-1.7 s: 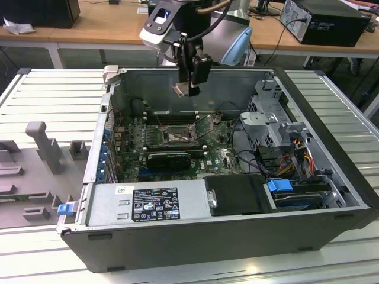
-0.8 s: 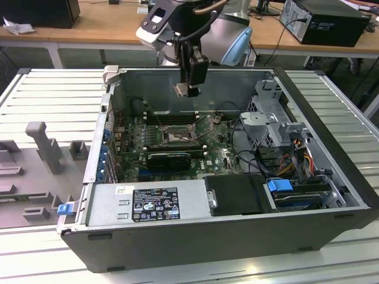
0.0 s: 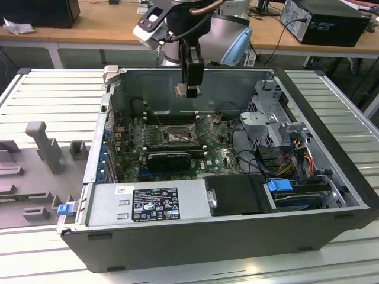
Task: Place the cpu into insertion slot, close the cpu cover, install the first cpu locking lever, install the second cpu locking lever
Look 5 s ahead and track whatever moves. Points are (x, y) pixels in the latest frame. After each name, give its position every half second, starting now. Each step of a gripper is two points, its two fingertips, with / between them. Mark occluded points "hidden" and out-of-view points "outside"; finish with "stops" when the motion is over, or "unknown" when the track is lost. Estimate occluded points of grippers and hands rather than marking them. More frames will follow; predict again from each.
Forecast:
square silver CPU: (187, 91) (187, 93) (187, 96) (187, 98) (187, 101) (186, 103) (186, 106) (186, 108) (186, 111) (186, 113) (186, 114)
gripper: (191, 97)/(188, 85) (190, 100)/(188, 87) (190, 103)/(188, 90) (190, 105)/(187, 93) (189, 107)/(187, 95) (189, 111)/(187, 98) (189, 113)/(187, 101) (189, 116)/(187, 103) (189, 118)/(186, 106) (188, 120)/(186, 108) (188, 121)/(186, 109)

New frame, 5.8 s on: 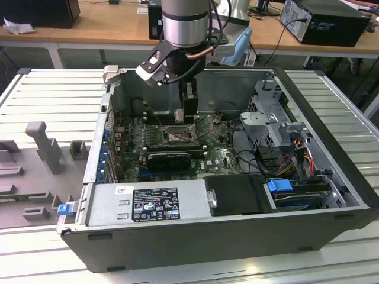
square silver CPU: (185, 116) (185, 117) (185, 118) (185, 119) (185, 121) (185, 122) (184, 124) (184, 125) stops
gripper: (188, 123)/(186, 111) (188, 124)/(186, 112) (188, 125)/(186, 113) (188, 127)/(186, 114) (188, 128)/(186, 116) (187, 130)/(185, 118) (187, 132)/(185, 120) (187, 135)/(185, 122) stops

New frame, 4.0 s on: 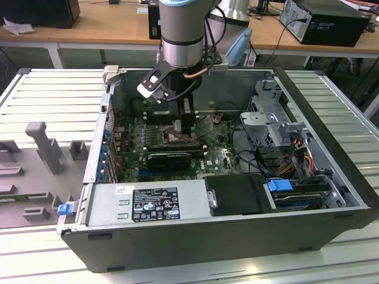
square silver CPU: (184, 126) (183, 127) (183, 128) (182, 128) (182, 129) (182, 130) (182, 130) (182, 131) (180, 131) stops
metal CPU cover: (203, 127) (203, 127) (203, 127) (203, 127) (203, 127) (203, 127) (202, 127) (202, 126) (196, 125) (192, 124) (191, 125)
gripper: (186, 133)/(184, 121) (185, 135)/(183, 123) (184, 136)/(183, 123) (184, 136)/(183, 124) (184, 136)/(182, 124) (184, 137)/(182, 125) (184, 138)/(182, 125) (184, 138)/(182, 126) (183, 138)/(181, 126) (180, 139)/(179, 127) (180, 140)/(179, 128)

